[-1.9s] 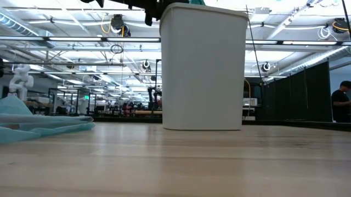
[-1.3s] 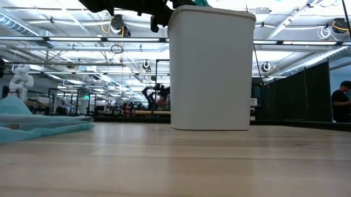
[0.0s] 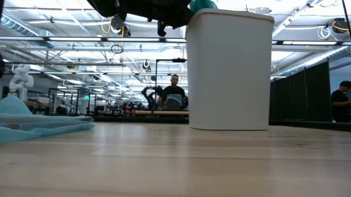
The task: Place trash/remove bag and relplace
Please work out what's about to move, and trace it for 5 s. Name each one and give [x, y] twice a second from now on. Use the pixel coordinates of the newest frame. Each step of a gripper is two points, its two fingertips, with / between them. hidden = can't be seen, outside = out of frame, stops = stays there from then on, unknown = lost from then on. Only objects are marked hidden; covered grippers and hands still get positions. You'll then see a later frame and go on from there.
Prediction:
white plastic trash bin: [229, 70] [227, 67] [225, 65] [212, 65] [193, 65] [178, 65] stops
filled teal trash bag: [222, 62] [220, 62] [218, 61] [206, 54] [188, 43] [174, 34] [174, 31] [173, 29] [173, 22] [175, 4] [189, 3]
robot's left gripper: [199, 22]/[200, 22] [199, 32]/[199, 32] [191, 29]/[191, 29] [174, 17]/[174, 17] outside outside outside outside outside outside outside
robot's right gripper: outside outside outside outside outside outside outside outside/[141, 1] outside outside outside

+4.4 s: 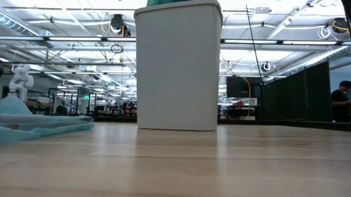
filled teal trash bag: [173, 4] [184, 1] [210, 13] [234, 27] [253, 51] [262, 83] [259, 96] [261, 100] [264, 110] [263, 102] [264, 98]
robot's right gripper: outside outside outside [211, 5]/[211, 5] [241, 25]/[241, 25] [249, 59]/[249, 59] [266, 80]/[266, 80] [257, 89]/[257, 89] [262, 113]/[262, 113] [264, 96]/[265, 95] [266, 83]/[276, 79]

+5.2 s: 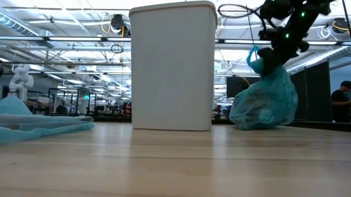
empty light blue trash bag: [30, 124] [30, 124] [30, 124] [30, 124] [30, 124] [30, 124] [30, 124] [30, 121] [34, 106] [44, 90] [55, 74]
robot's left gripper: outside outside outside [87, 33]/[87, 33] [56, 74]/[55, 73] [36, 107]/[32, 109] [44, 117]/[42, 119] [38, 123]/[36, 125] [43, 67]/[43, 67] outside outside
robot's right gripper: [263, 76]/[274, 71] [255, 24]/[264, 26] outside outside outside outside outside outside outside outside outside

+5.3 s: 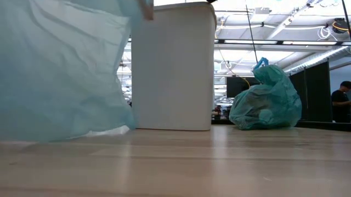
empty light blue trash bag: [61, 65] [60, 53] [62, 37] [102, 22] [135, 11] [140, 5] [143, 3] [150, 2] [187, 4] [199, 4] [206, 3]

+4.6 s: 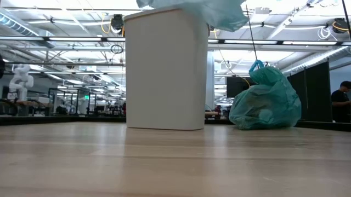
empty light blue trash bag: [200, 3] [207, 3] [199, 5] [192, 5] [193, 5] [190, 5] [188, 5] [179, 5] [173, 5] [169, 6] [165, 7]
robot's left gripper: outside outside outside outside [178, 5]/[178, 5] [163, 33]/[163, 33] outside outside [173, 17]/[173, 17] [160, 4]/[160, 4] outside

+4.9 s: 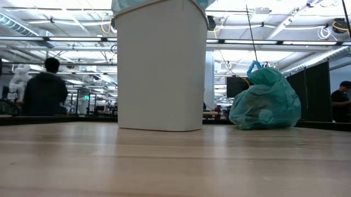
white plastic trash bin: [161, 63] [160, 63] [152, 65] [153, 66] [153, 66] [153, 66] [153, 66] [151, 66] stops
empty light blue trash bag: [163, 7] [170, 7] [165, 8] [157, 8] [156, 9] [157, 9] [161, 9] [165, 10] [166, 11] [165, 12] [167, 14]
robot's left gripper: outside [179, 29]/[179, 29] [176, 12]/[176, 12] outside outside [103, 1]/[103, 1] outside [154, 19]/[154, 19] [146, 21]/[146, 21] outside [156, 19]/[156, 19]

